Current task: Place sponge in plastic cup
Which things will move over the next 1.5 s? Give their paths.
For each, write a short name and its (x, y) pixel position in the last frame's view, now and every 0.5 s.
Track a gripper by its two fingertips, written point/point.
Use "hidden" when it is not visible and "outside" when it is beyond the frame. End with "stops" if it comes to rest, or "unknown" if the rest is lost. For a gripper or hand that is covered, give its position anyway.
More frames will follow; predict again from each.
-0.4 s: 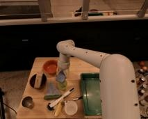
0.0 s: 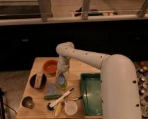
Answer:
robot gripper: (58, 80)/(65, 80) (59, 81)/(66, 81) (58, 81)/(66, 82) (55, 80)/(68, 82)

